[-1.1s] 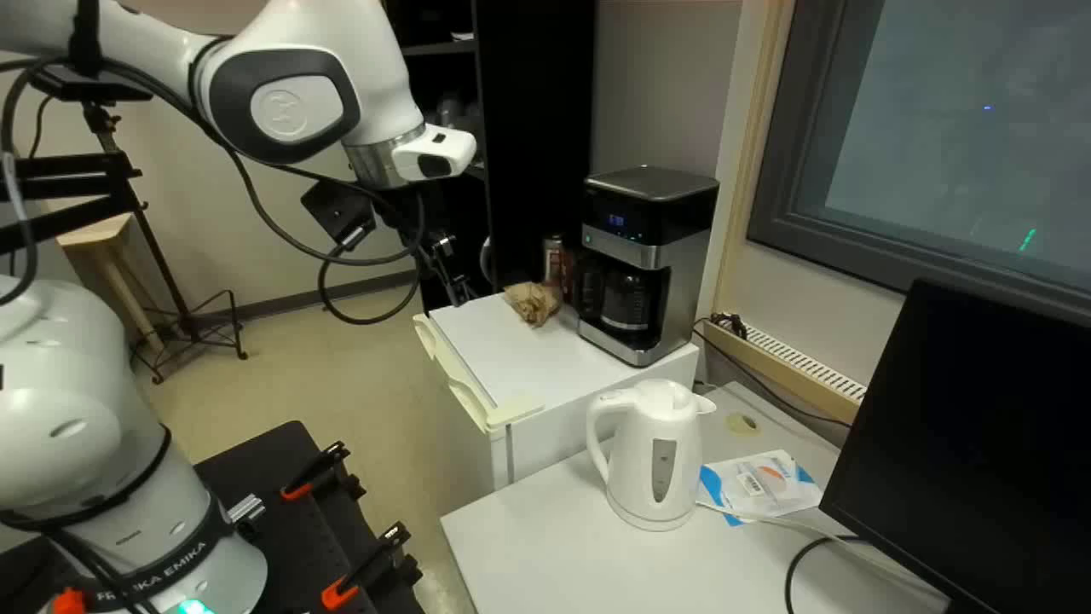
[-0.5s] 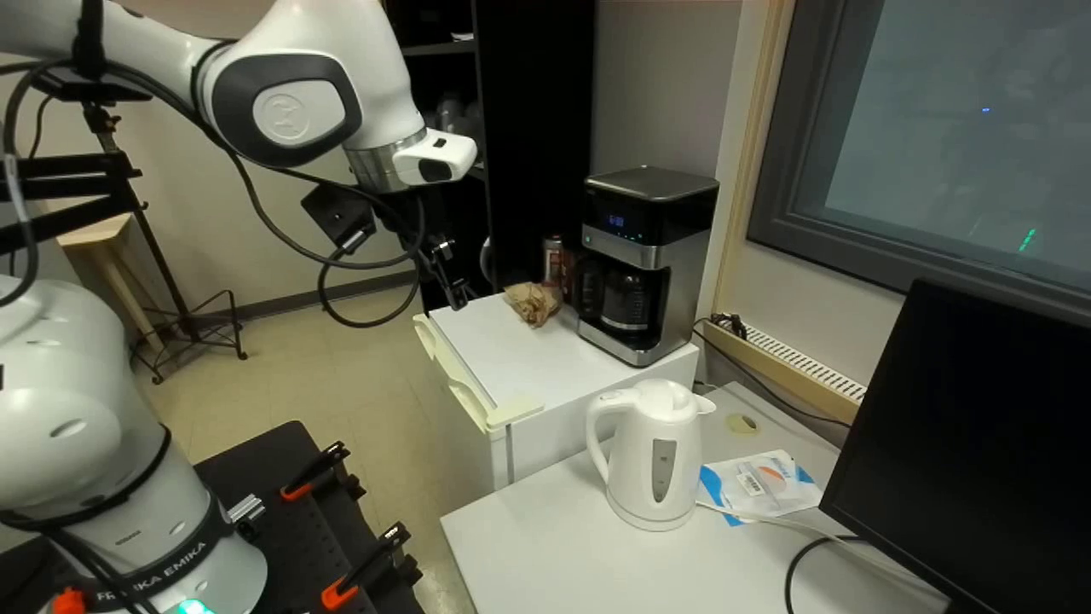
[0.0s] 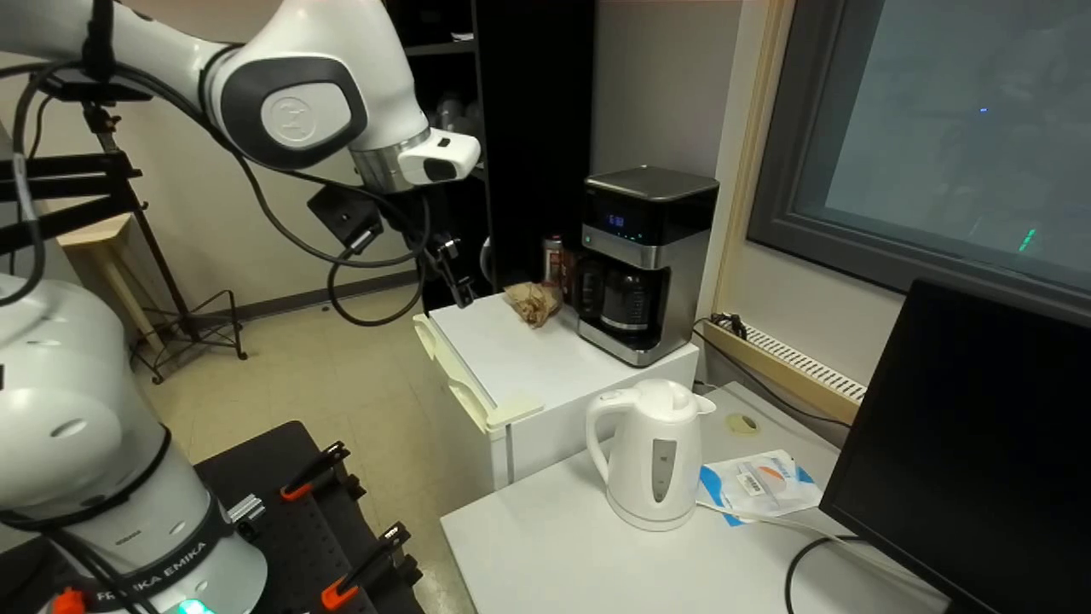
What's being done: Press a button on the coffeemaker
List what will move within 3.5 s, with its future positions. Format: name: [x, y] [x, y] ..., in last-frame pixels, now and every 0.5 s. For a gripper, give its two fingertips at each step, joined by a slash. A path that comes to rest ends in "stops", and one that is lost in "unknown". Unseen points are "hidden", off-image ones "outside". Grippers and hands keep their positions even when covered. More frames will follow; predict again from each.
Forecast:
gripper: [468, 304]/[439, 280] [500, 302]/[468, 281] [532, 291]/[509, 279] [562, 280]/[559, 278] [596, 270]/[595, 270] [618, 260]/[618, 260] [629, 251]/[628, 251] [635, 251]/[635, 251]

